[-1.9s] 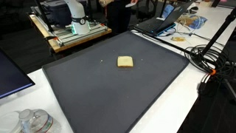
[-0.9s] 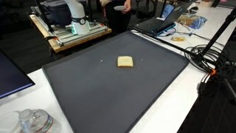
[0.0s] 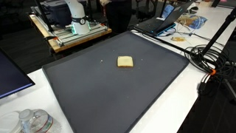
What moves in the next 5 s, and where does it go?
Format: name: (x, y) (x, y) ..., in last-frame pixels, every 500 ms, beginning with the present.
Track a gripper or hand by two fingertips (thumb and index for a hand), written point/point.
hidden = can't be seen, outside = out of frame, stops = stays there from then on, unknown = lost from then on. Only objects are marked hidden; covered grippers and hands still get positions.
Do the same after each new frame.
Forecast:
human hand: outside outside outside (123, 5)/(122, 7) (131, 6)/(133, 9) outside outside outside outside outside outside
gripper: outside outside outside outside outside outside (134, 3)/(134, 3) stops

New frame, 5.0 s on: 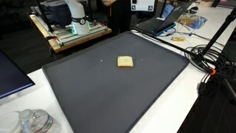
white plastic scraper with markers: (142, 3) (142, 3) (140, 9) (135, 24) (129, 38) (129, 40) (130, 43) (132, 41) (141, 38) (146, 38) (146, 42)
gripper: (134, 3)/(135, 3) (134, 3)/(135, 3) (132, 10)/(132, 10) (128, 28)/(129, 27) (123, 37)/(124, 36) (124, 38)/(124, 37) (123, 43)/(124, 43) (126, 40)/(127, 40) (135, 36)/(135, 36) (141, 37)/(141, 37) (141, 41)/(141, 41)

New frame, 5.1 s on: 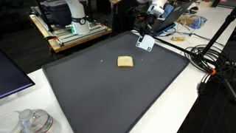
white plastic scraper with markers: (146, 43) (144, 50) (142, 57) (138, 62) (131, 65) (125, 54) (121, 46) (121, 42) (121, 37) (122, 40) (123, 43)
gripper: (140, 42)/(141, 42) (138, 45)/(138, 45) (137, 53)/(137, 53) (133, 60)/(133, 60) (125, 61)/(126, 61) (118, 53)/(119, 52) (114, 44)/(115, 44) (113, 41)/(114, 41) (116, 37)/(117, 36) (123, 32)/(123, 32) (121, 39)/(121, 39)

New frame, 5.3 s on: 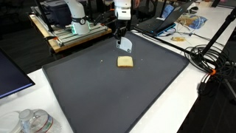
white plastic scraper with markers: (124, 45) (124, 51) (124, 55) (125, 55) (125, 56) (125, 56) (125, 56) (124, 56) (123, 56) (121, 55) (120, 54)
gripper: (119, 44)/(120, 44) (118, 50)/(119, 50) (119, 53)/(120, 53) (120, 54)/(120, 54) (120, 55)/(120, 55) (120, 55)/(120, 55) (119, 55)/(120, 55) (119, 56)/(119, 55) (118, 55)/(118, 55) (115, 54)/(116, 53) (114, 53)/(114, 53)

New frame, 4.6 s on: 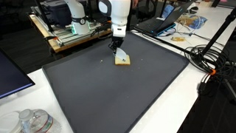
slice of bread: (122, 60) (122, 60) (122, 60) (121, 59) (118, 58) stops
white plastic scraper with markers: (120, 54) (120, 54) (120, 54) (119, 53) (114, 51) (115, 46) (117, 41) (120, 37) (126, 35) (130, 36) (133, 38)
gripper: (115, 53)/(115, 53) (114, 53)/(114, 53) (114, 53)/(115, 53) (113, 53)/(114, 53) (108, 50)/(108, 50) (103, 46)/(103, 46) (105, 40)/(105, 40) (113, 36)/(114, 36) (119, 34)/(119, 34) (125, 34)/(126, 34) (131, 34)/(131, 34)

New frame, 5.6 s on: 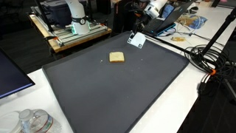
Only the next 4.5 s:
white plastic scraper with markers: (137, 40) (137, 44) (135, 47) (128, 49) (120, 51) (110, 49) (103, 47) (101, 43) (105, 36) (109, 31)
gripper: (131, 38)/(132, 38) (132, 40)/(132, 40) (130, 46)/(130, 46) (121, 50)/(122, 50) (114, 49)/(115, 49) (106, 49)/(106, 49) (100, 47)/(101, 47) (98, 43)/(98, 43) (101, 38)/(101, 37) (107, 30)/(108, 29)

